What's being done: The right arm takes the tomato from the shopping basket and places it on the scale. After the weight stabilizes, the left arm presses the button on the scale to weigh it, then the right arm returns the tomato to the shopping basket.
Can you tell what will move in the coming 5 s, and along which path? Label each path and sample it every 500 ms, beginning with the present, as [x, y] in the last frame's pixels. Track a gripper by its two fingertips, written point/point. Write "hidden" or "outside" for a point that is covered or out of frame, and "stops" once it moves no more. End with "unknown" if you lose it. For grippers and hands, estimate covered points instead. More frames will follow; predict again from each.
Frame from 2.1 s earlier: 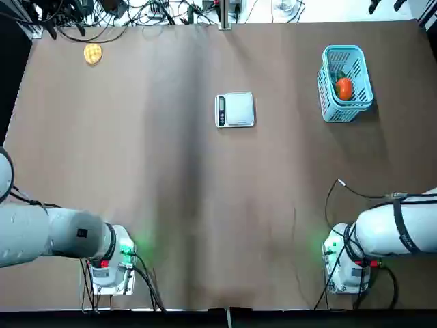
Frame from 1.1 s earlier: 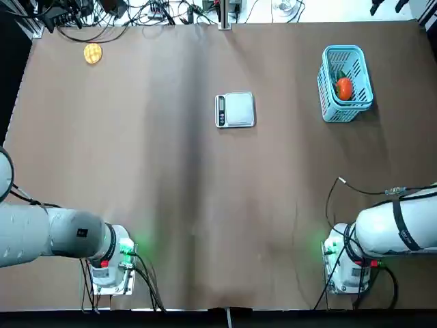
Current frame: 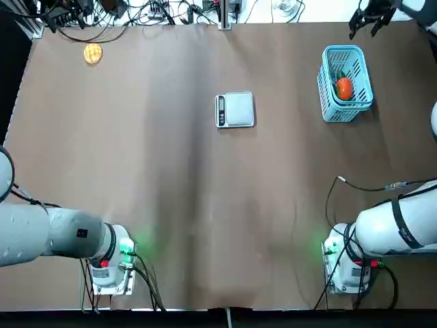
red tomato: [344, 89] [344, 89] [344, 89] [344, 89] [344, 89] [344, 89] [345, 87] [347, 76] [343, 62] [306, 63] [274, 74]
left gripper: [55, 32]/[83, 29] [61, 35]/[88, 33] [68, 39]/[95, 38] [80, 43]/[105, 44] [91, 45]/[115, 48] [94, 45]/[117, 48] [90, 43]/[113, 45] [85, 44]/[109, 46] stops
right gripper: [351, 39]/[373, 36] [344, 58]/[364, 56] [338, 75]/[356, 73] [336, 80]/[354, 79] [335, 85]/[352, 84] [336, 87]/[352, 86] [337, 86]/[351, 85] [339, 75]/[354, 73] [335, 61]/[350, 59] [298, 63]/[313, 60] [266, 74]/[280, 71]

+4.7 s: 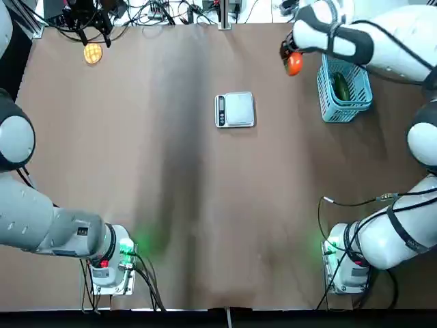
red tomato: [294, 64] [263, 80] [245, 89] [239, 95] [238, 98] stops
right gripper: [285, 64]/[300, 60] [256, 79]/[270, 77] [238, 88]/[251, 86] [232, 94]/[246, 92] [231, 98]/[245, 96] [232, 99]/[245, 97] [232, 100]/[246, 98] [231, 100]/[247, 98] stops

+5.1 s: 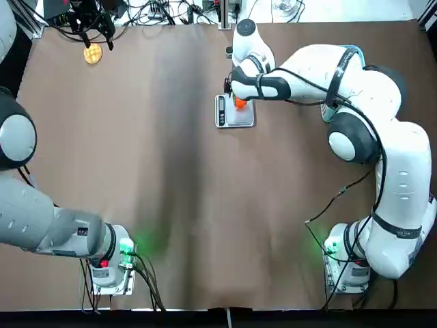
red tomato: [240, 100] [243, 99] [245, 98] [247, 97] [249, 97] stops
left gripper: [88, 48]/[111, 50] [88, 48]/[111, 50] [88, 48]/[111, 50] [88, 48]/[112, 50] [89, 48]/[112, 50] [89, 48]/[112, 50] [92, 50]/[113, 52] [113, 58]/[122, 59] [138, 70]/[140, 69] [151, 73]/[154, 73] [157, 69]/[159, 68]
right gripper: [229, 98]/[249, 96] [231, 98]/[251, 95] [232, 97]/[252, 94] [233, 97]/[253, 93] [235, 96]/[255, 92] [237, 93]/[257, 89] [252, 58]/[272, 54] [293, 27]/[315, 24] [335, 12]/[358, 8] [357, 12]/[381, 8] [358, 19]/[383, 15]

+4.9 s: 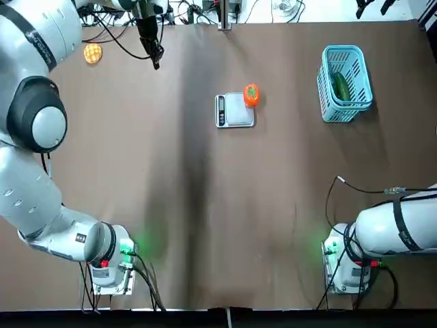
left gripper: [156, 69]/[158, 68] [160, 69]/[162, 69] [165, 70]/[167, 69] [170, 70]/[172, 70] [191, 69]/[194, 68] [202, 88]/[205, 87] [212, 104]/[214, 104] [217, 108]/[220, 107] [219, 113]/[222, 112] stops

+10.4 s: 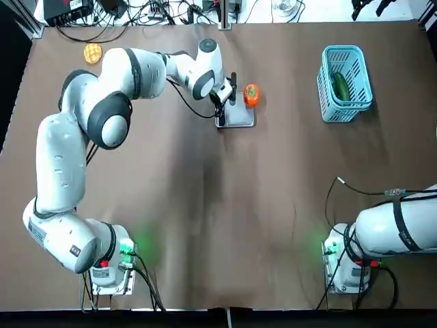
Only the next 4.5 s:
left gripper: [219, 118]/[222, 118] [219, 118]/[222, 118] [217, 111]/[220, 111] [212, 99]/[215, 99] [198, 84]/[201, 84] [181, 76]/[184, 75] [165, 72]/[167, 72] [148, 69]/[151, 68] [138, 63]/[140, 62] [120, 52]/[123, 51]

